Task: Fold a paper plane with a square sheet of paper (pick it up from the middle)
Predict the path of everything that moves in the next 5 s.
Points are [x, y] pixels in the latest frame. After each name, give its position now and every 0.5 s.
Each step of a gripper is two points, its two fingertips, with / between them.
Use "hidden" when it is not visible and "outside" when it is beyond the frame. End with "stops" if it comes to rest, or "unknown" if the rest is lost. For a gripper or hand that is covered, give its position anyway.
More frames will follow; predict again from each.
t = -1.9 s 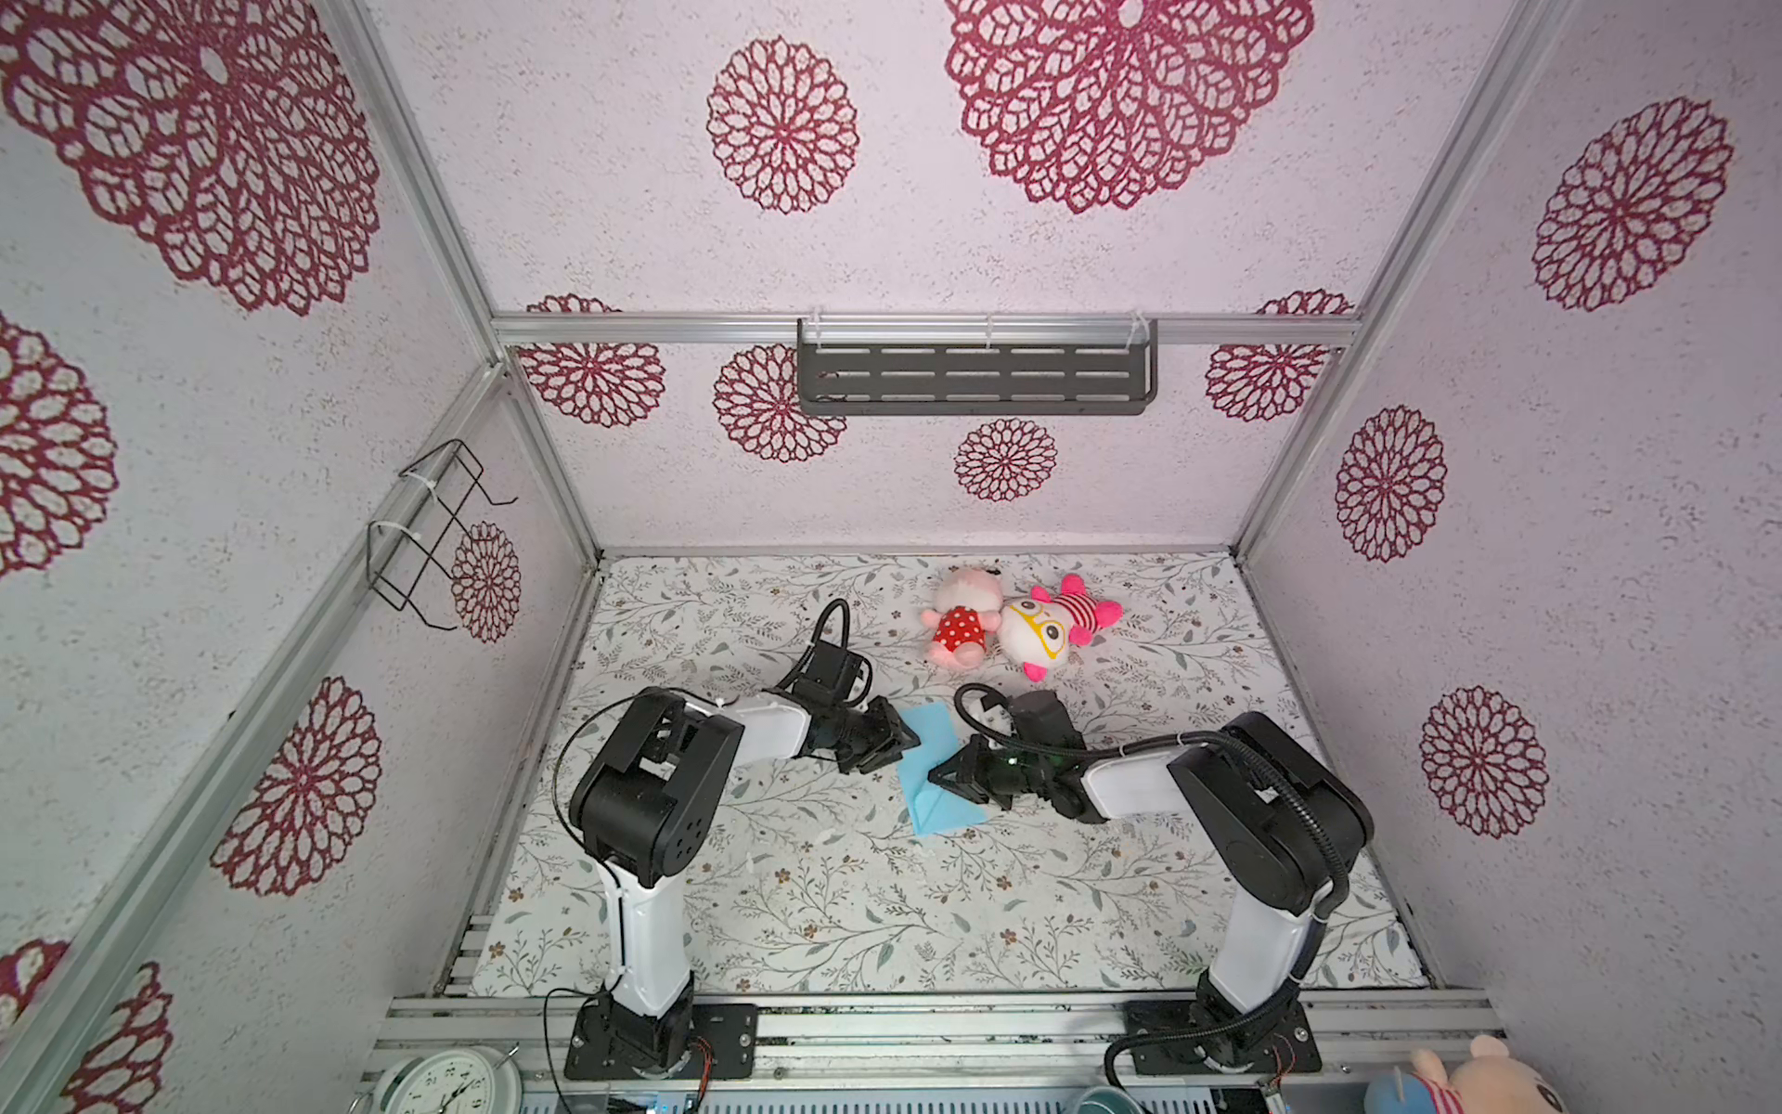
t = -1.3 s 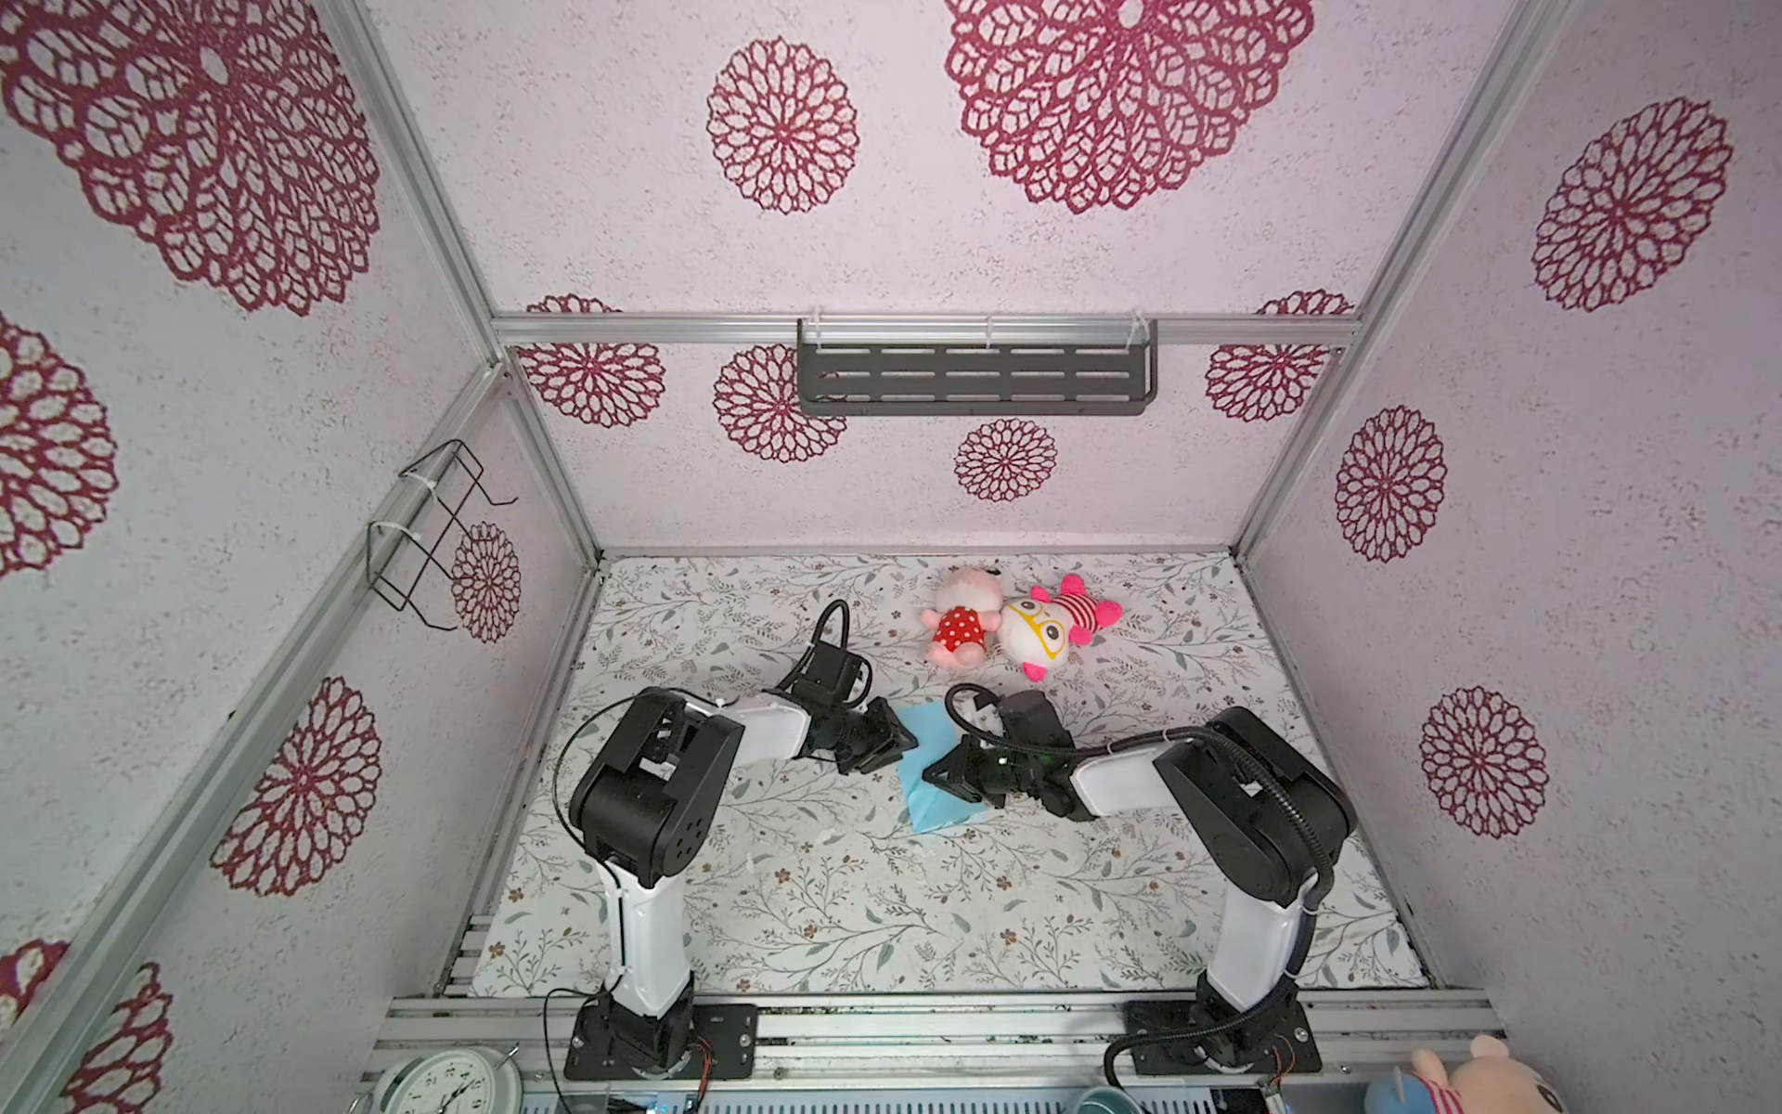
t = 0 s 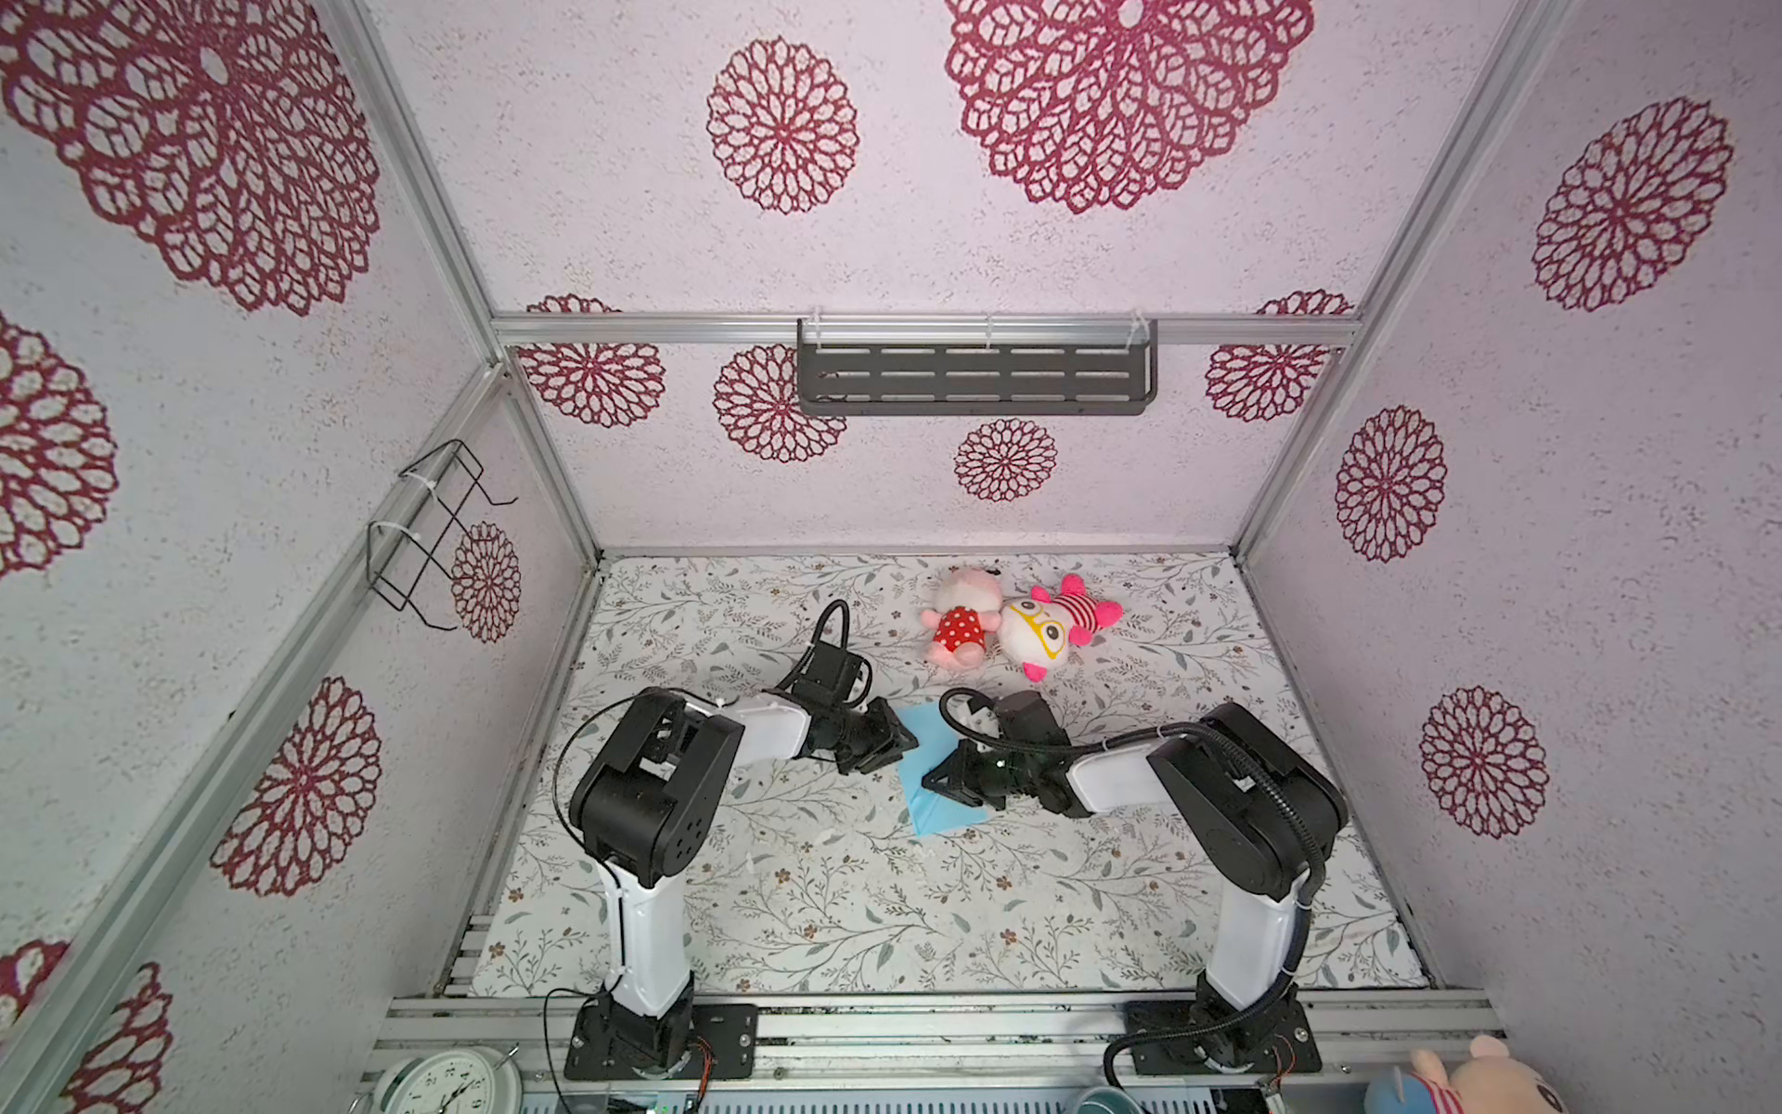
robot's left gripper: [900, 755]/[916, 744] [900, 755]/[916, 744] [900, 755]/[916, 744] [900, 753]/[915, 743] [867, 736]/[881, 726] [911, 773]/[912, 772] stops
robot's right gripper: [923, 782]/[925, 783] [920, 780]/[923, 781] [918, 780]/[920, 782] [914, 777]/[920, 781] [910, 772]/[920, 778] [920, 777]/[922, 778] [921, 776]/[923, 777] [918, 807]/[920, 808] [920, 820]/[922, 821] [919, 822]/[920, 823] [925, 784]/[927, 784]

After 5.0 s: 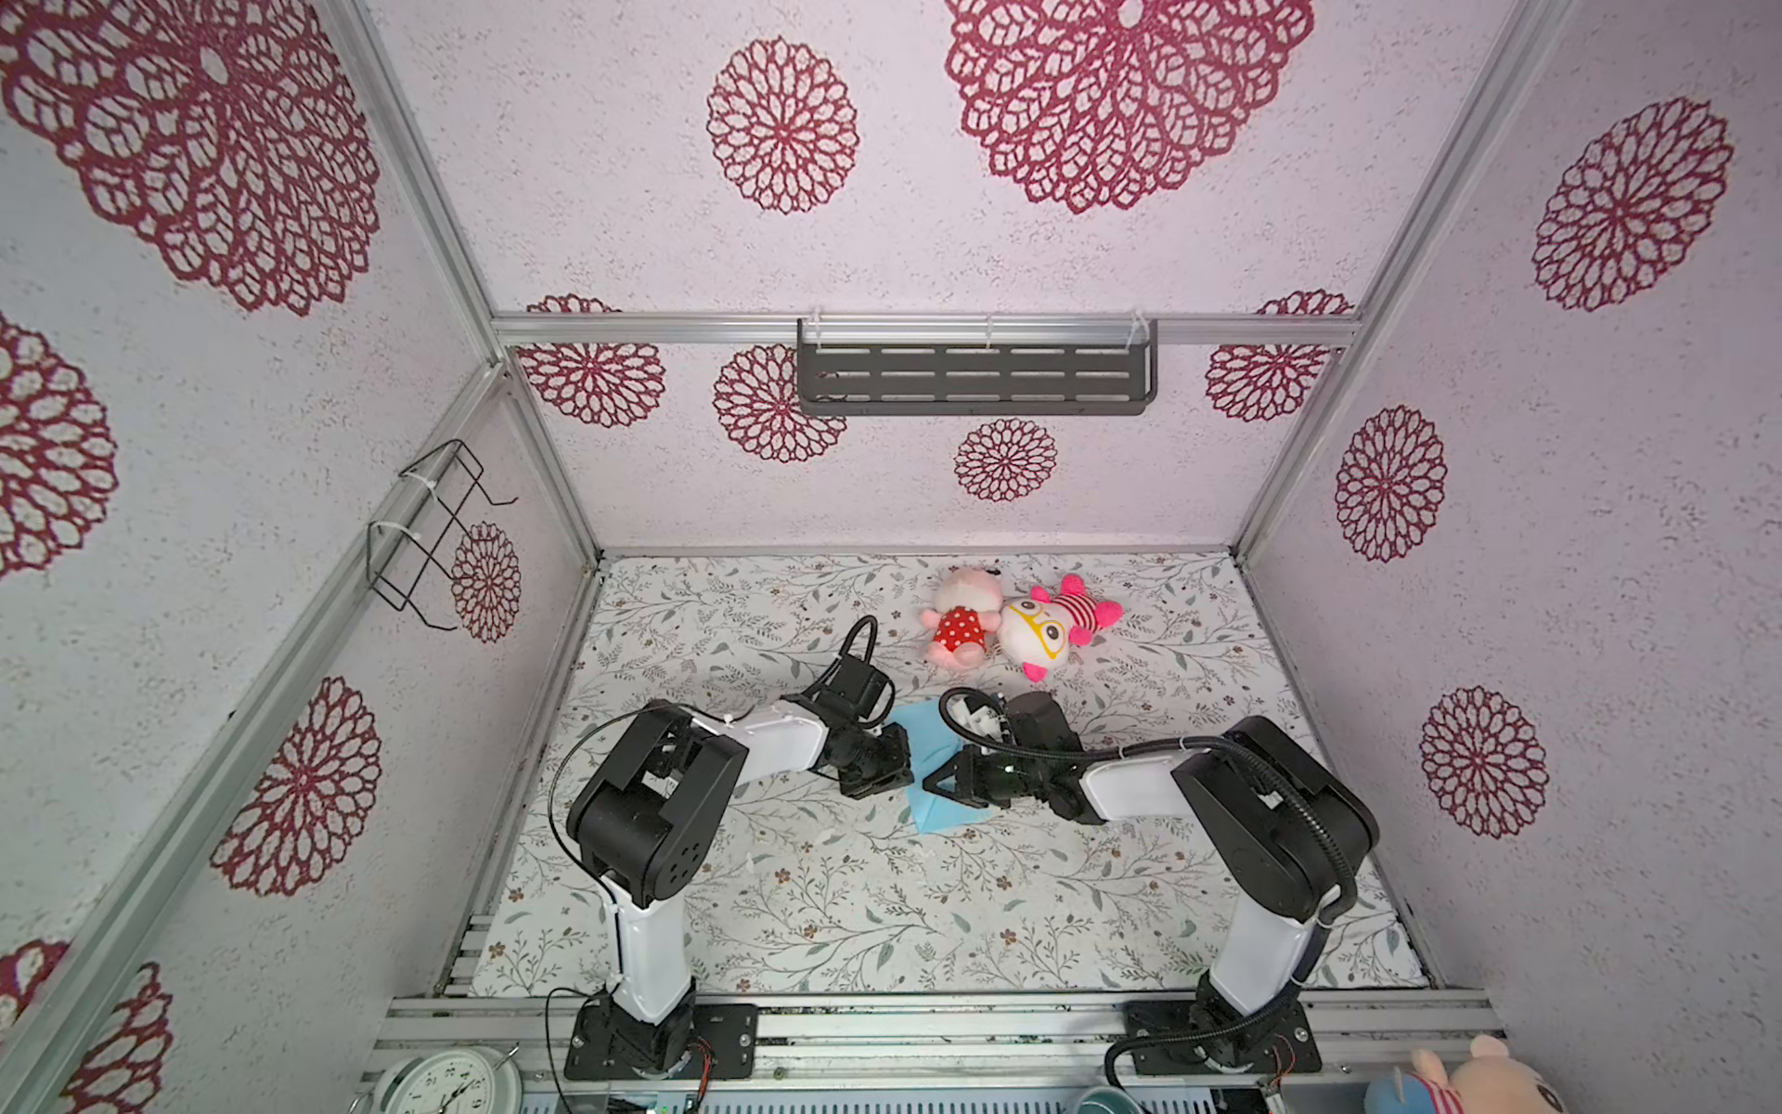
robot's left gripper: [910, 780]/[910, 780] [910, 780]/[911, 779] [910, 780]/[911, 779] [911, 772]/[912, 772] [938, 781]/[941, 781] [929, 817]/[930, 817] stops
robot's right gripper: [924, 785]/[926, 785] [935, 785]/[937, 786] [935, 757]/[938, 757] [947, 764]/[948, 765] [948, 764]/[949, 765] [948, 764]/[949, 765] [948, 764]/[950, 765] [952, 765]/[953, 766] [937, 791]/[938, 791] [938, 791]/[939, 791] [970, 751]/[971, 752]

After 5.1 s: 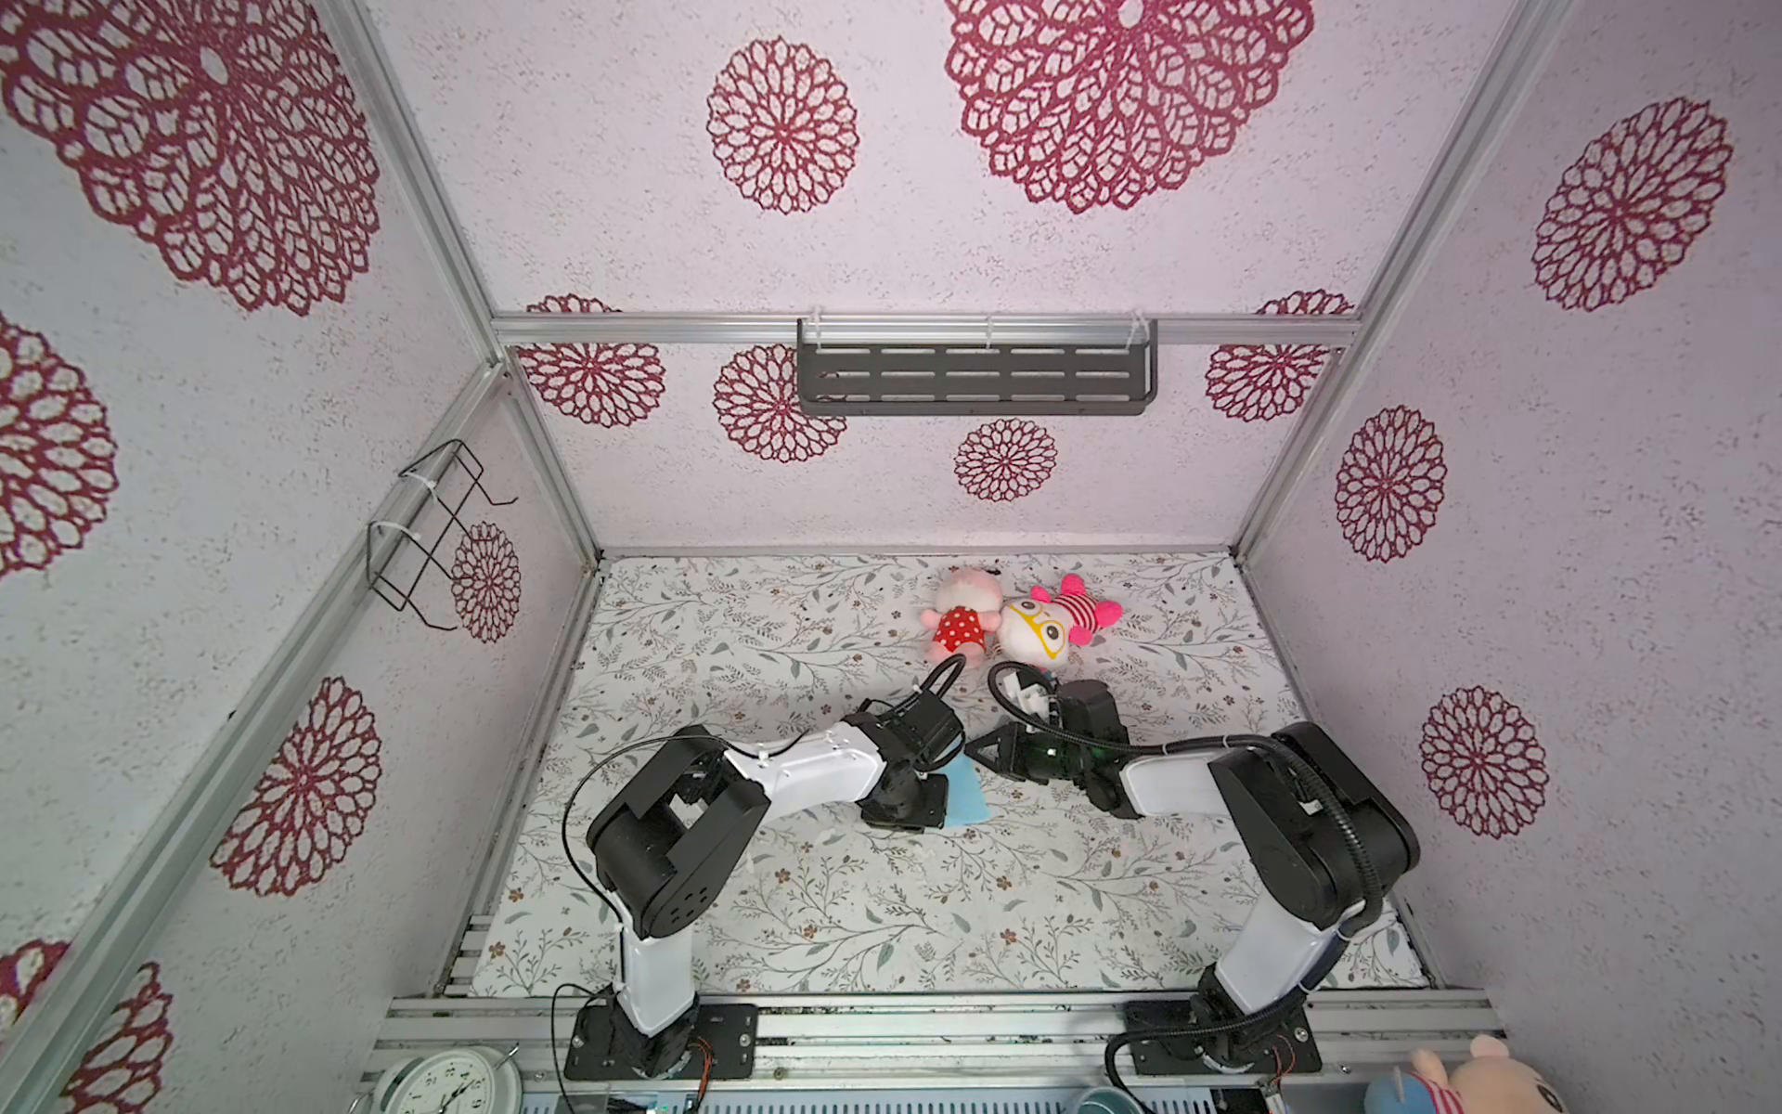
robot's left gripper: [924, 824]/[924, 824] [924, 824]/[924, 824] [924, 824]/[924, 824] [924, 824]/[925, 824] [926, 824]/[926, 824] [927, 825]/[927, 825] [948, 793]/[951, 793] [947, 788]/[949, 788] [943, 797]/[944, 797] [930, 818]/[931, 818] [930, 826]/[931, 826]
robot's right gripper: [964, 751]/[965, 751] [948, 785]/[950, 785] [961, 749]/[962, 750] [956, 764]/[958, 764] stops

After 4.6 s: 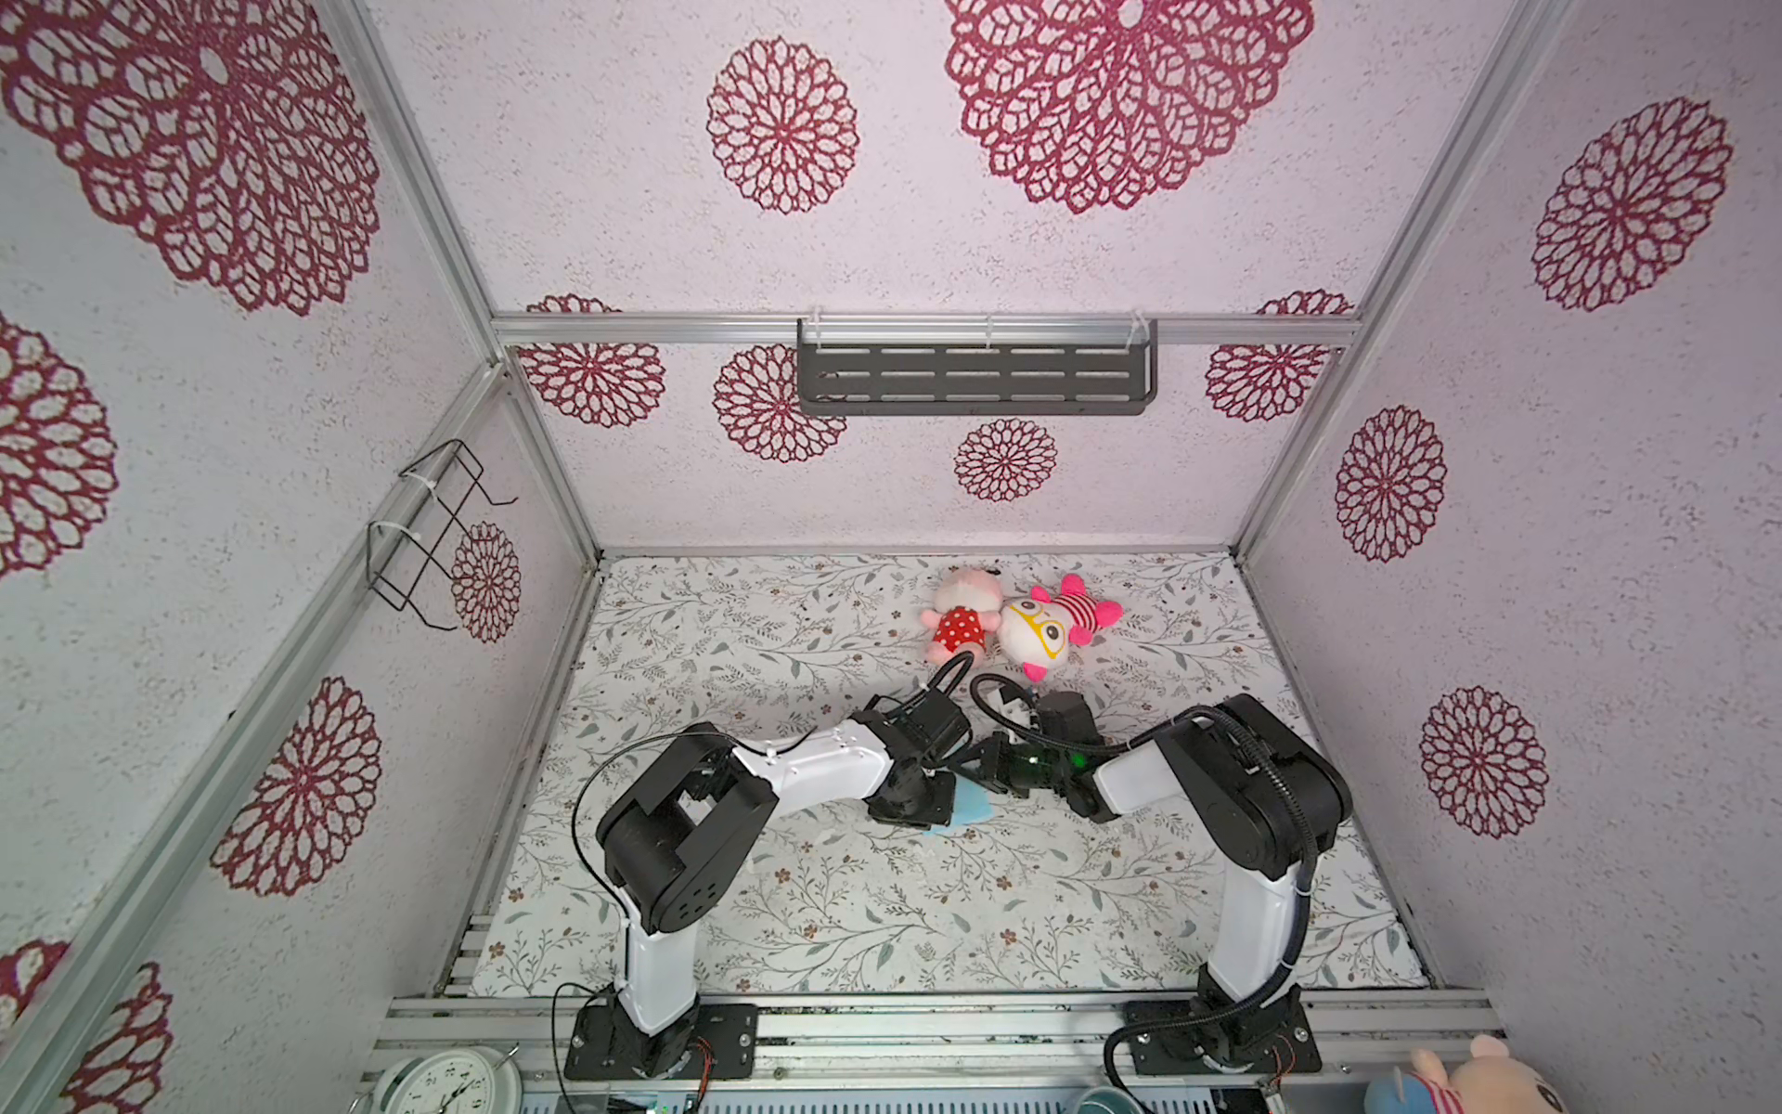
light blue paper sheet: [938, 766] [938, 766] [938, 766] [938, 766] [938, 766] [938, 766] [938, 766] [936, 766] [932, 753] [925, 721] [924, 714]
robot's left gripper: [931, 819]/[931, 819] [929, 827]/[930, 827] [923, 819]/[924, 819] [930, 772]/[934, 772] [917, 770]/[918, 769] [911, 775]/[912, 775] [910, 775]/[911, 775] [910, 775]/[910, 775] [884, 776]/[898, 769] [891, 774]/[922, 745] [922, 743]/[935, 728]
robot's right gripper: [951, 765]/[952, 765] [951, 765]/[952, 766] [951, 764]/[952, 764] [955, 739]/[965, 746] [959, 757]/[973, 767] [954, 759]/[967, 771] [946, 758]/[957, 771] [940, 765]/[945, 771] [939, 758]/[940, 759] [936, 716]/[936, 717] [935, 709]/[935, 710]

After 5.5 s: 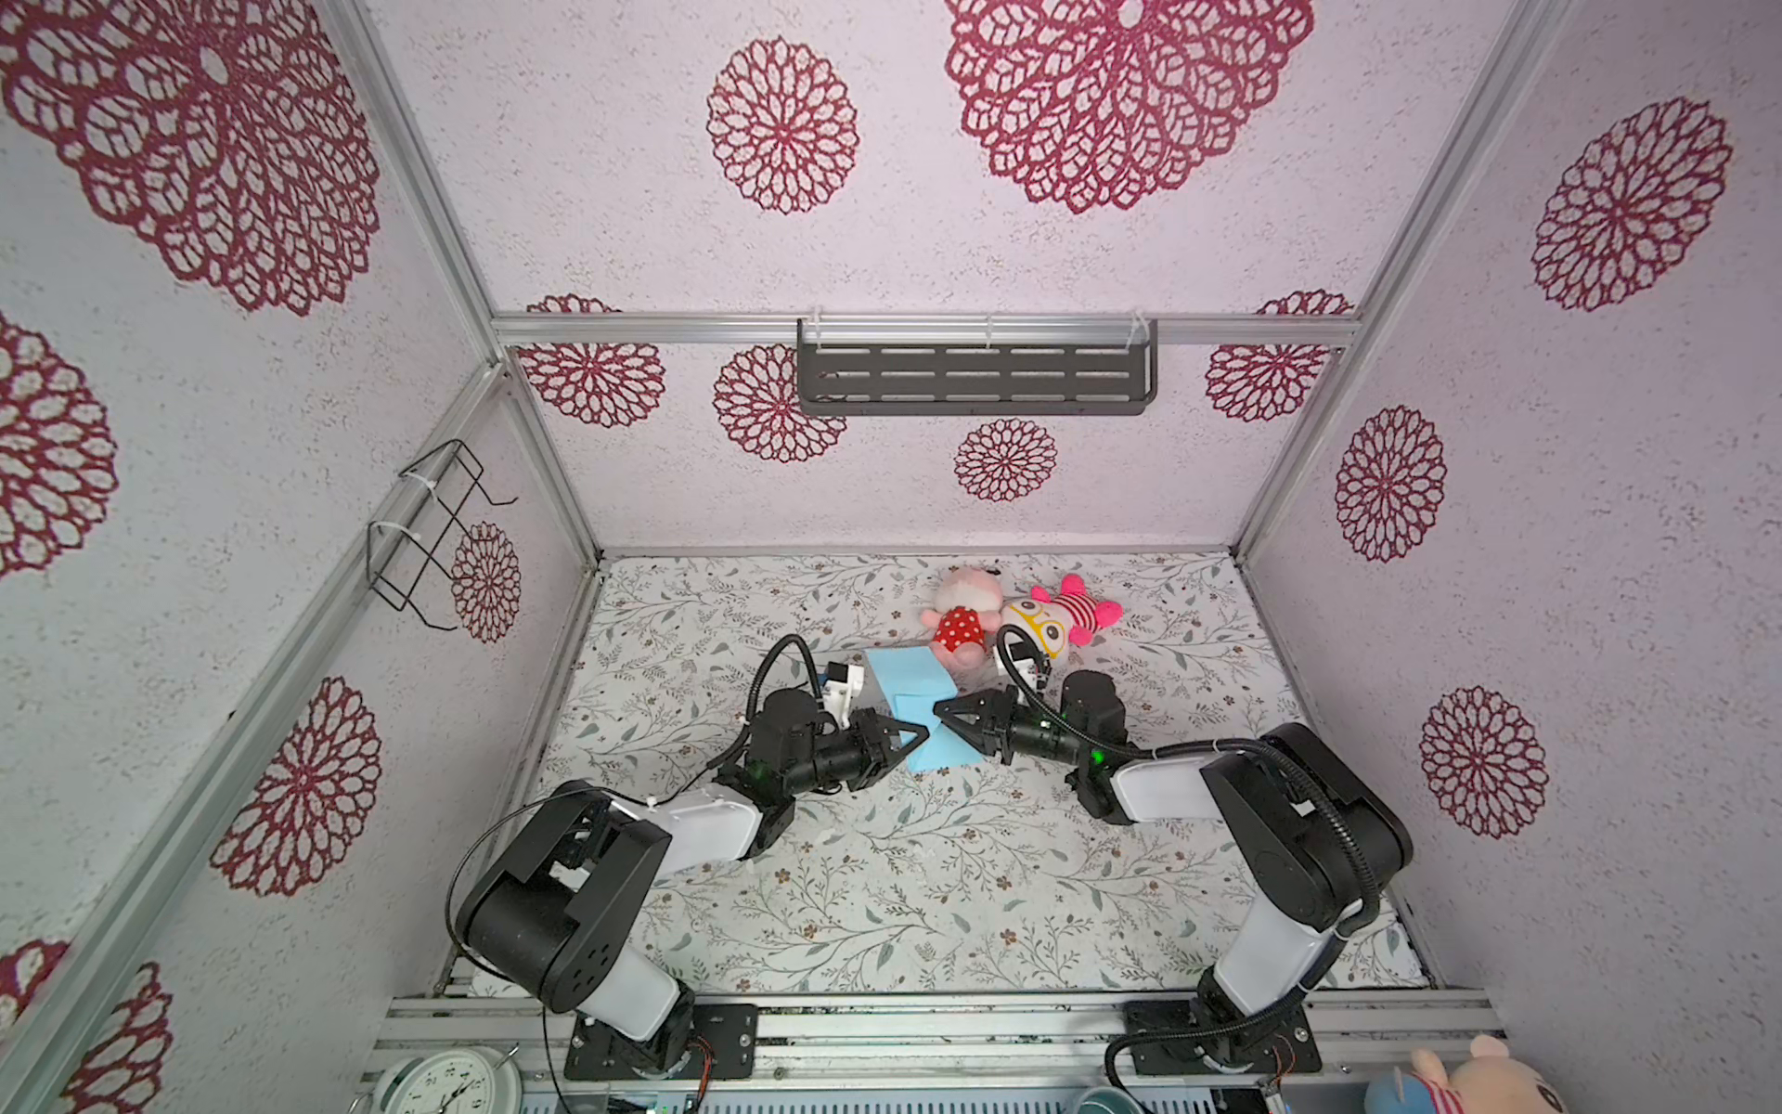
light blue paper sheet: [922, 707] [852, 705] [782, 702] [830, 743] [833, 741] [857, 749] [892, 760] stops
robot's left gripper: [925, 734]/[926, 732] [879, 733]/[881, 733] [779, 742]/[783, 742] [817, 743]/[869, 736] [729, 751]/[786, 717] [732, 764]/[782, 724] [810, 806]/[850, 768] [865, 804]/[886, 778] [875, 805]/[890, 785] [882, 786]/[885, 781] [885, 776]/[886, 775]
robot's right gripper: [935, 707]/[936, 712] [977, 681]/[1006, 694] [1017, 694]/[1059, 704] [988, 716]/[1027, 723] [852, 745]/[873, 742] [844, 767]/[861, 764] [906, 788]/[921, 787] [910, 786]/[924, 786] [910, 785]/[924, 786] [909, 786]/[923, 786] [902, 785]/[929, 759]

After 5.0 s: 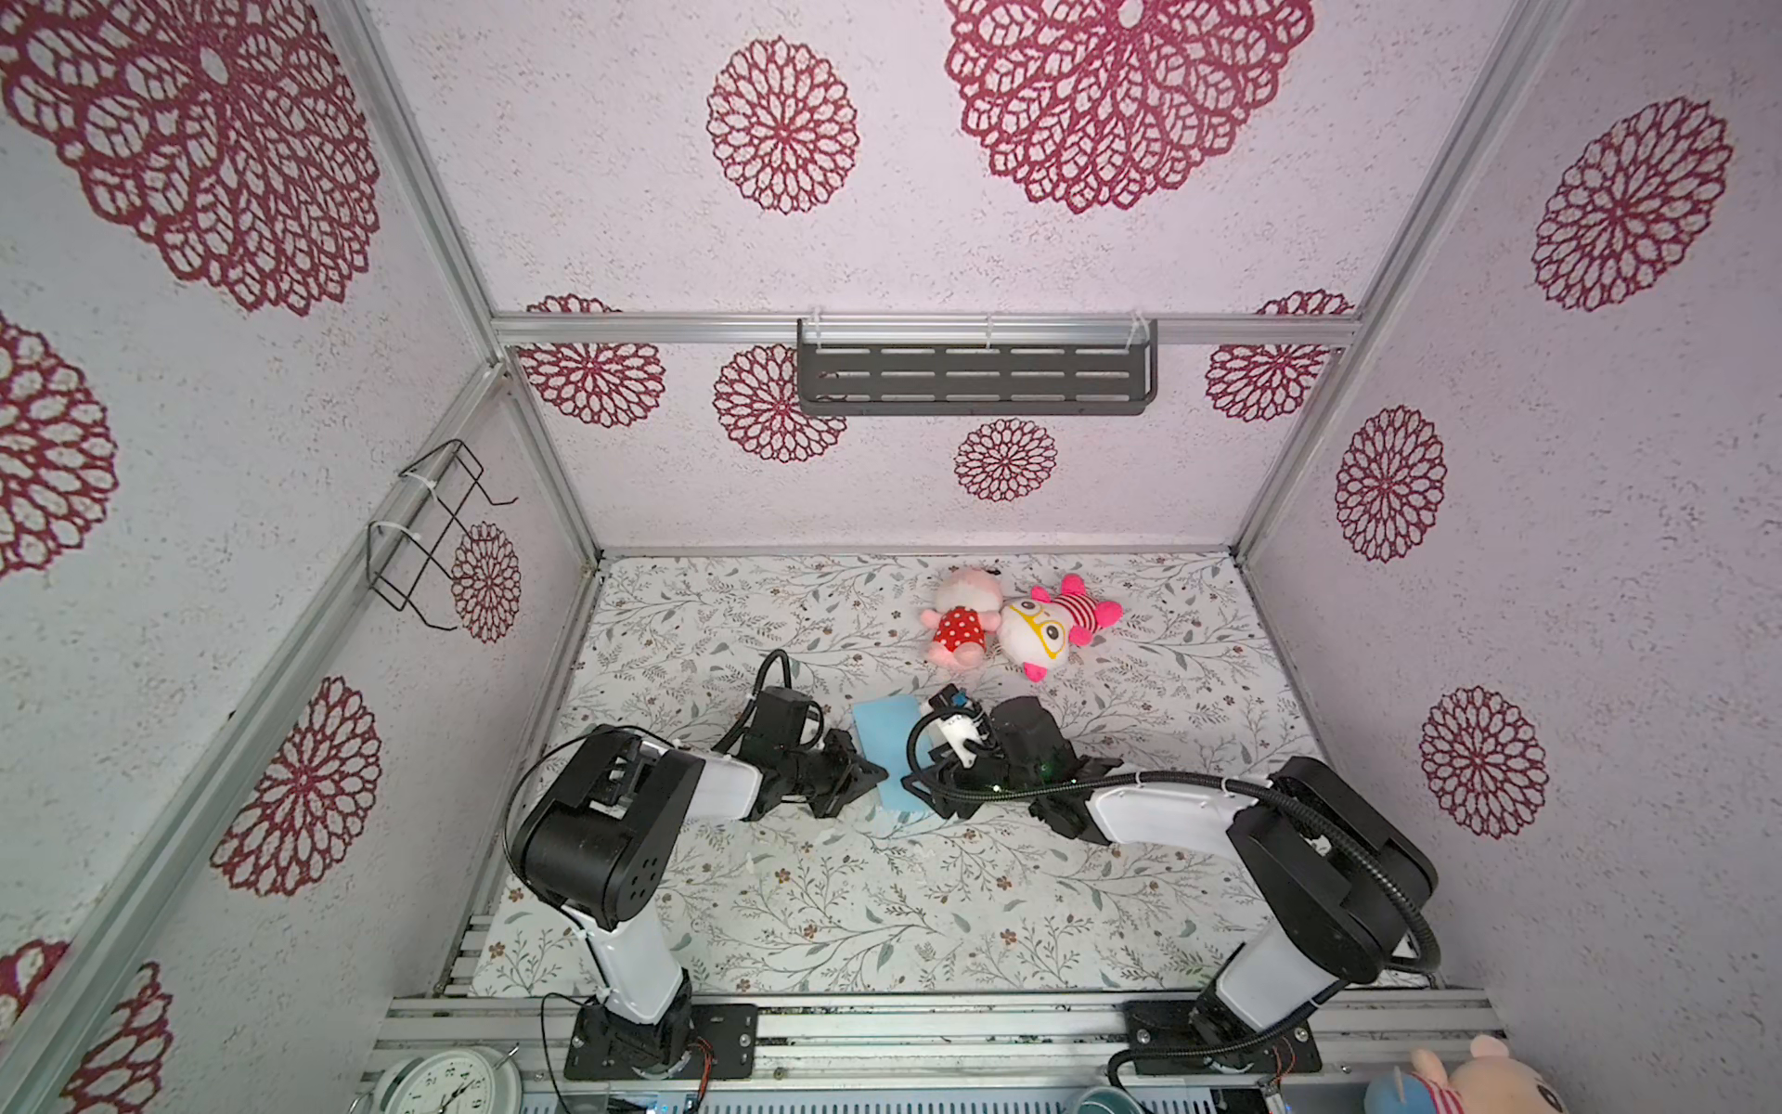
light blue paper sheet: [899, 758] [899, 758] [898, 764] [895, 779] [894, 790] stops
robot's left gripper: [885, 776]/[886, 775] [886, 776]/[886, 776] [878, 780]/[883, 769] [842, 729]/[855, 710] [874, 755]/[882, 750] [871, 764]/[871, 764] stops
robot's right gripper: [902, 785]/[929, 759] [895, 824]/[911, 785] [892, 801]/[895, 795] [887, 825]/[888, 822] [878, 830]/[880, 826] [885, 822]/[887, 819] [892, 812]/[895, 810] stops

